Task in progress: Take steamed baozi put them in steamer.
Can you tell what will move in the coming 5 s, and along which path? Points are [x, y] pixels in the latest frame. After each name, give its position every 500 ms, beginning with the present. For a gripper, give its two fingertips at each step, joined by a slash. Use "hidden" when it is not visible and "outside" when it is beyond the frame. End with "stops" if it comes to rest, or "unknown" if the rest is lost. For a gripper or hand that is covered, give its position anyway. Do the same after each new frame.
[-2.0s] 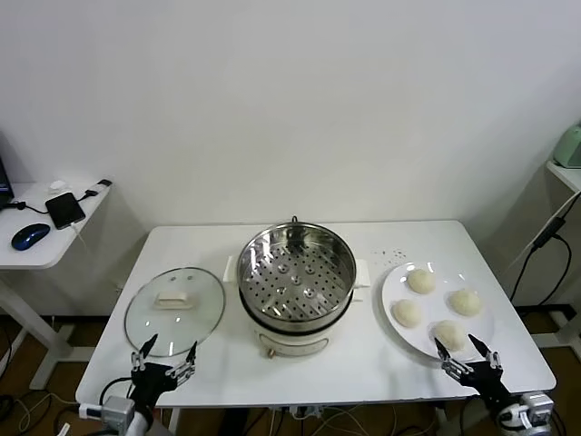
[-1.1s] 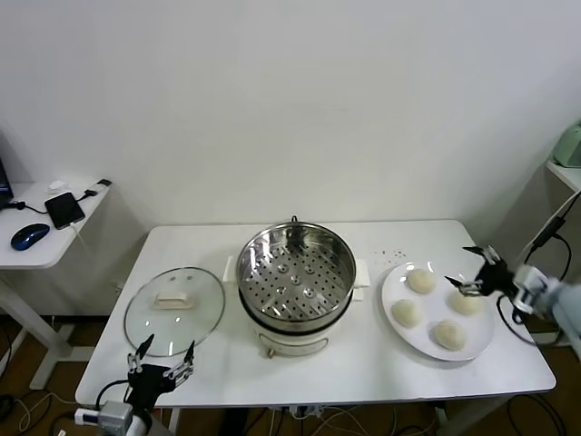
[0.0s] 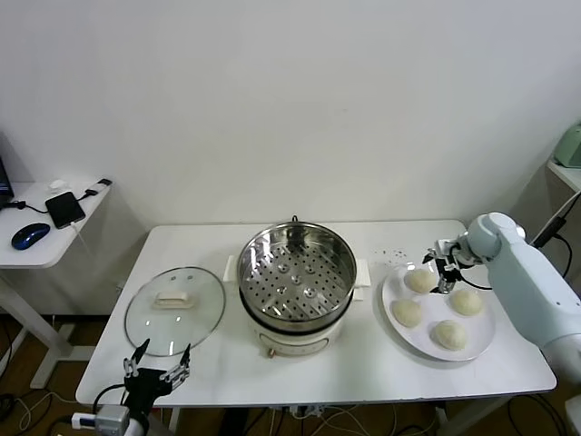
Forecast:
white baozi: [420, 281] [420, 281] [419, 281] [423, 269] [390, 230] [329, 202] [299, 220] [289, 242] [292, 247] [296, 253] [296, 253]
robot's right gripper: [421, 265]/[427, 294] [421, 268]/[427, 296] [421, 272]/[426, 295] [422, 254]/[425, 275] [369, 198]/[372, 218] [309, 197]/[321, 216] [282, 227]/[303, 239] [282, 242]/[305, 250] [283, 247]/[306, 254] [281, 247]/[313, 256] [322, 213]/[346, 238]

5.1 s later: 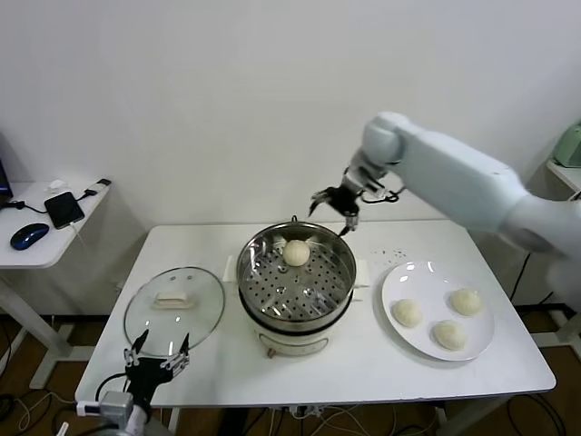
white baozi: [407, 312] [407, 312] [407, 312] [407, 312] [406, 312] [407, 298] [408, 283] [385, 264] [327, 239] [294, 254] [267, 279]
robot's right gripper: [340, 208]/[360, 236] [403, 235]/[412, 266] [409, 277]/[416, 308] [404, 295]/[412, 325] [402, 298]/[411, 328] [404, 303]/[410, 327] [410, 287]/[415, 305] [383, 232]/[388, 251] [313, 231]/[318, 249] [275, 258]/[277, 277] [267, 272]/[270, 293]

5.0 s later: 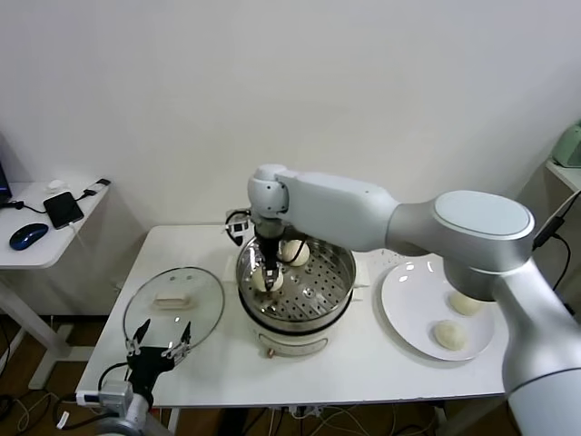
white baozi: [449, 334] [449, 334] [449, 334] [449, 334] [449, 334] [449, 334] [449, 334] [449, 334] [434, 304] [417, 266] [362, 219]
robot's left gripper: [150, 320]/[189, 322] [151, 320]/[191, 322] [150, 324]/[189, 326] [153, 328]/[192, 329] [154, 334]/[193, 335] [156, 335]/[194, 336] [156, 336]/[194, 336] [156, 336]/[194, 336] [157, 336]/[195, 336] [155, 330]/[193, 330] [150, 323]/[190, 323]
robot's right gripper: [267, 272]/[270, 293] [269, 255]/[273, 285] [323, 238]/[331, 270] [404, 265]/[418, 298] [428, 299]/[444, 332] [437, 314]/[452, 346] [442, 316]/[457, 348] [443, 321]/[459, 352] [445, 322]/[454, 342] [426, 269]/[434, 288] [338, 213]/[349, 231]

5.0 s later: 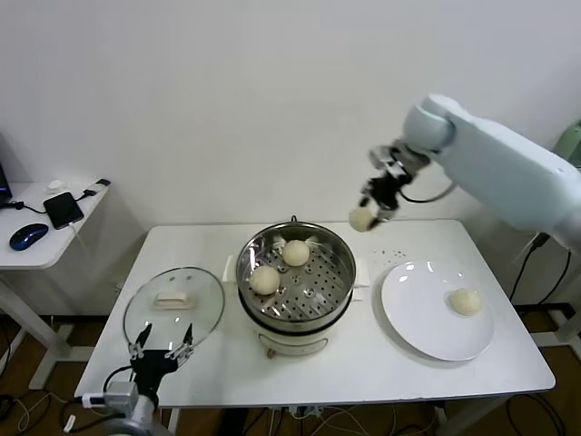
white baozi: [362, 219] [339, 247] [316, 275] [297, 300] [292, 306] stops
robot's left gripper: [150, 323]/[190, 323] [148, 315]/[188, 314] [148, 313]/[188, 312] [149, 311]/[189, 310] [150, 312]/[190, 311] [152, 315]/[192, 314] [158, 318]/[197, 317] [159, 327]/[197, 326] stops
robot's right gripper: [338, 213]/[349, 231] [291, 245]/[313, 253] [288, 283]/[311, 284] [285, 303]/[308, 302] [276, 304]/[313, 304] [306, 248]/[339, 268] [409, 231]/[426, 262] [444, 265]/[461, 295] [453, 279]/[468, 308] [458, 284]/[472, 312] [460, 287]/[473, 315]

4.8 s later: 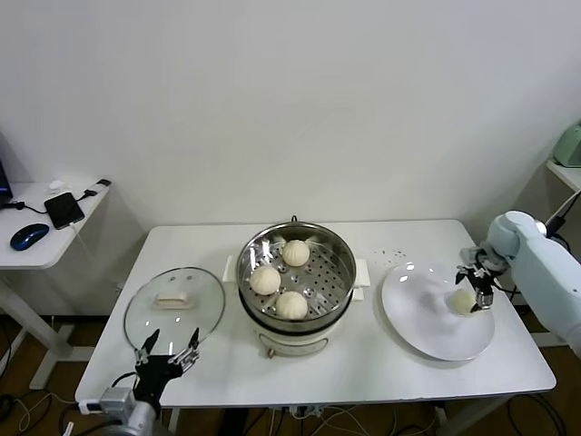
white baozi: [465, 302] [463, 302] [464, 301] [460, 278] [400, 248] [348, 237] [337, 255] [326, 273] stops
robot's left gripper: [159, 330]/[197, 328] [160, 331]/[198, 329] [160, 332]/[198, 330] [161, 325]/[199, 324] [159, 316]/[198, 316] [155, 311]/[195, 311] [156, 309]/[195, 310] [157, 310]/[196, 310] [157, 312]/[196, 312] [153, 304]/[193, 301] [141, 300]/[183, 298]
robot's right gripper: [459, 285]/[473, 314] [459, 289]/[472, 318] [463, 292]/[473, 315] [458, 269]/[465, 290] [393, 223]/[397, 245] [336, 238]/[339, 260] [328, 258]/[329, 279] [330, 257]/[332, 285] [324, 234]/[323, 265] [321, 173]/[303, 202] [402, 200]/[370, 205]

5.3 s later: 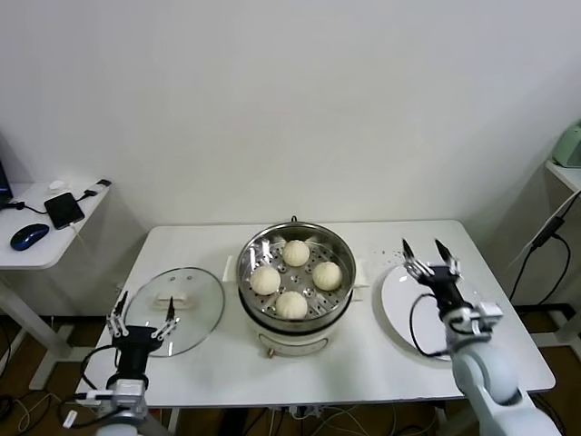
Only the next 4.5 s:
glass lid with white handle: [174, 312] [174, 312] [174, 312] [174, 312] [174, 312] [174, 310] [174, 309] [170, 310] [159, 305] [149, 296]
robot's left gripper: [127, 292]/[171, 297] [147, 276]/[166, 298] [156, 279]/[165, 302] [160, 279]/[167, 302] [159, 273]/[166, 296] [160, 268]/[168, 290] [162, 272]/[167, 286] [162, 282]/[163, 284] [145, 276]/[147, 278] [125, 261]/[127, 264]
robot's right gripper: [438, 246]/[404, 245] [457, 274]/[423, 271] [462, 278]/[427, 274] [464, 281]/[430, 276] [464, 284]/[430, 279] [463, 287]/[429, 282] [461, 288]/[427, 283] [460, 287]/[427, 282] [456, 285]/[423, 280] [455, 282]/[422, 277]

